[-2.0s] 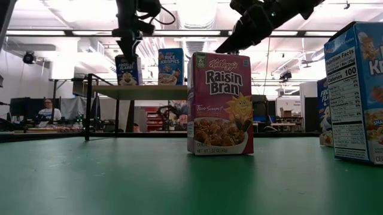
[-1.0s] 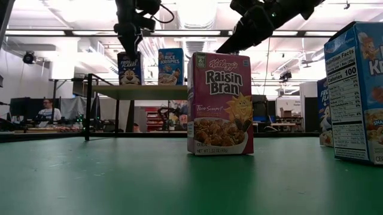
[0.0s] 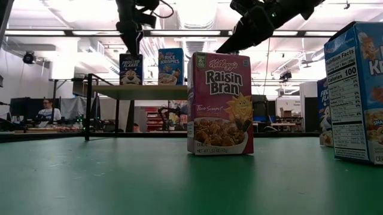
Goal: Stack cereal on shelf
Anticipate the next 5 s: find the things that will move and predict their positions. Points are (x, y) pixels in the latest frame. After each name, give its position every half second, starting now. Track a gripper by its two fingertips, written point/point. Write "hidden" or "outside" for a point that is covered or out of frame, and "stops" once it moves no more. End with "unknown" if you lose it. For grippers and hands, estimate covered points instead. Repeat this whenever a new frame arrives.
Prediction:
robot's left gripper: (135, 56)/(133, 56) (143, 36)/(143, 33) (135, 45)/(133, 42) (126, 58)/(126, 58) (129, 76)/(129, 77) (128, 77)/(128, 78) (132, 84)/(132, 85) (131, 83)/(132, 84) (131, 79)/(131, 80) (130, 79)/(130, 80) (140, 78)/(140, 78)

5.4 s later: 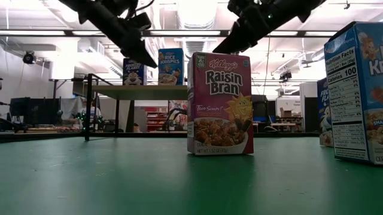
robot's left gripper: (154, 66)/(154, 66) (159, 57)/(159, 57) (155, 21)/(154, 20) (137, 7)/(136, 6) (133, 2)/(132, 1) stops
robot's right gripper: (212, 53)/(212, 54) (202, 55)/(202, 55) (211, 13)/(210, 14) outside/(215, 5) outside/(201, 18) (231, 28)/(225, 47) (230, 47)/(223, 60) (233, 48)/(225, 61) (229, 56)/(221, 66) (229, 56)/(220, 66) (228, 66)/(220, 73)

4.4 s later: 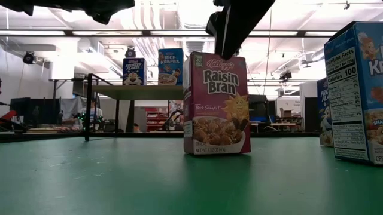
Raisin Bran cereal box: (217, 104) (217, 104) (217, 103) (214, 82) (211, 61) (209, 52) (208, 60) (208, 67) (210, 68) stops
robot's right gripper: (229, 56)/(220, 66) (228, 66)/(219, 74) (227, 66)/(221, 72) (208, 13)/(206, 24) (208, 7)/(207, 14) (214, 40)/(214, 43) (208, 48)/(208, 50) (210, 53)/(209, 55) (207, 52)/(208, 55) (205, 41)/(206, 45) (228, 51)/(229, 52)

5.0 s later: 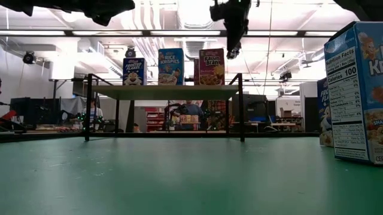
robot's right gripper: (228, 51)/(229, 52) (222, 59)/(222, 59) (216, 58)/(216, 58) (226, 51)/(226, 51) (199, 33)/(199, 33) (191, 42)/(191, 42) (191, 52)/(191, 52) (190, 51)/(190, 51) (193, 39)/(193, 39) (204, 70)/(204, 70) (204, 74)/(204, 74)

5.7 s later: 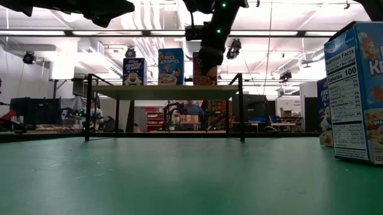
robot's right gripper: (203, 74)/(203, 74) (210, 61)/(210, 61) (221, 53)/(221, 53) (214, 57)/(214, 57) (197, 34)/(197, 34) (190, 49)/(190, 49) (192, 51)/(192, 51) (193, 52)/(193, 52) (195, 53)/(195, 53) (194, 45)/(194, 45) (213, 38)/(213, 38)

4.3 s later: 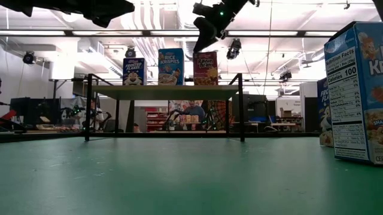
robot's left gripper: (132, 9)/(131, 8) (132, 9)/(131, 8) (132, 9)/(131, 8) (132, 9)/(131, 8) (132, 8)/(131, 6) outside outside outside outside stops
robot's right gripper: (194, 51)/(194, 51) (203, 37)/(203, 37) (216, 46)/(216, 46) (215, 54)/(215, 54) (214, 40)/(214, 40) (259, 43)/(259, 43) (315, 65)/(315, 65) (316, 60)/(327, 63) (336, 73)/(353, 71) (319, 78)/(334, 77) (321, 74)/(339, 73)

